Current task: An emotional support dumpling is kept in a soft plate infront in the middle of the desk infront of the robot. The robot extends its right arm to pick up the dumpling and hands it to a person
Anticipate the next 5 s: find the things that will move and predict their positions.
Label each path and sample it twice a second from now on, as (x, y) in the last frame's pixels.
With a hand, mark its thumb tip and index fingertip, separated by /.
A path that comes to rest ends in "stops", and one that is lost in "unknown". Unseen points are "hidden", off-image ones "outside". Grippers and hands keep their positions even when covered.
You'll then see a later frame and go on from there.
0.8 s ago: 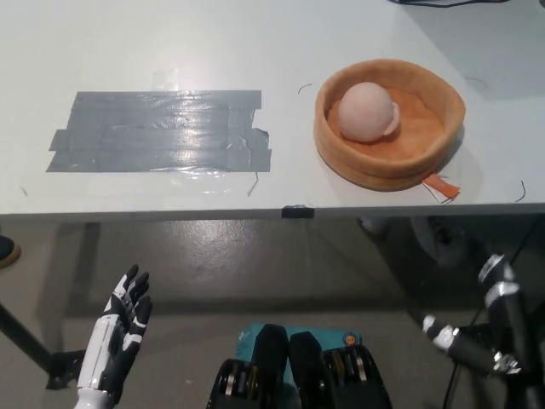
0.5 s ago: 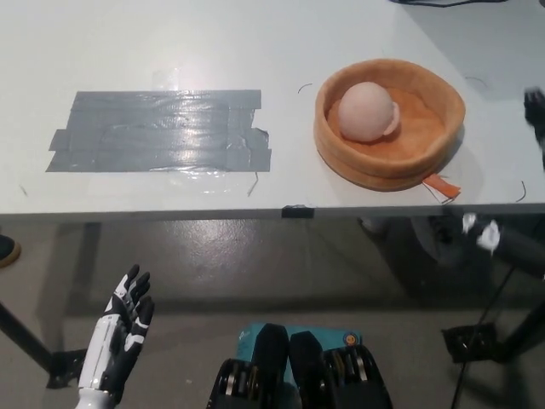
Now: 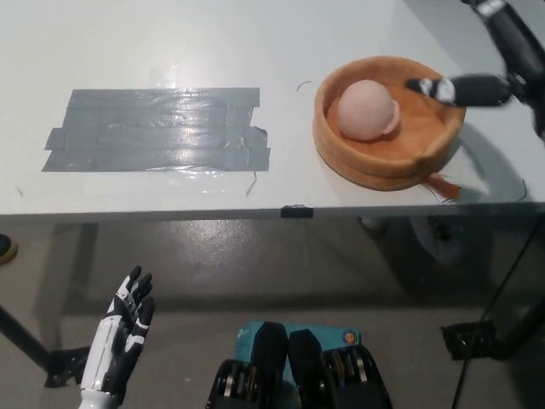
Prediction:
pink plush dumpling: (368, 112) (368, 112) (368, 112) (368, 112) (366, 113) (360, 115) (366, 90) hidden hidden hidden hidden
left robot hand: (150, 299)/(139, 267) (151, 299)/(140, 267) (156, 298)/(143, 259) (158, 297)/(144, 257) (160, 295)/(146, 255) (161, 292)/(148, 251) (160, 288)/(147, 247) (159, 277)/(145, 236) (158, 264)/(144, 222) (157, 259)/(144, 217) (158, 261)/(146, 218)
right robot hand: (407, 84)/(460, 0) (361, 109)/(365, 27) (357, 135)/(356, 62) (363, 144)/(364, 75) (367, 148)/(371, 84) (361, 137)/(372, 89) (360, 114)/(385, 70) outside outside outside outside
human hand: outside outside outside outside outside outside outside outside (250, 3)/(270, 49) (248, 16)/(272, 61) (248, 25)/(280, 68)

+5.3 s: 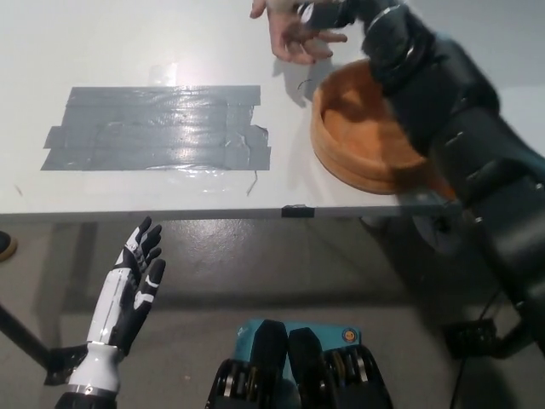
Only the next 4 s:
pink plush dumpling: (291, 2) (285, 17) (284, 32) hidden hidden hidden hidden hidden hidden
left robot hand: (161, 262)/(149, 218) (161, 263)/(150, 221) (162, 268)/(149, 225) (162, 270)/(148, 226) (163, 266)/(150, 223) (162, 261)/(153, 220) (166, 262)/(153, 222) (165, 276)/(151, 237) (164, 290)/(152, 251)
right robot hand: (295, 10)/(324, 0) (280, 46)/(306, 0) (276, 73)/(297, 0) outside outside outside (367, 197)/(415, 93) (377, 316)/(421, 223) (376, 356)/(409, 275)
human hand: (253, 16)/(287, 59) (253, 7)/(284, 53) (255, 8)/(282, 53) (267, 7)/(292, 25) outside outside outside outside outside

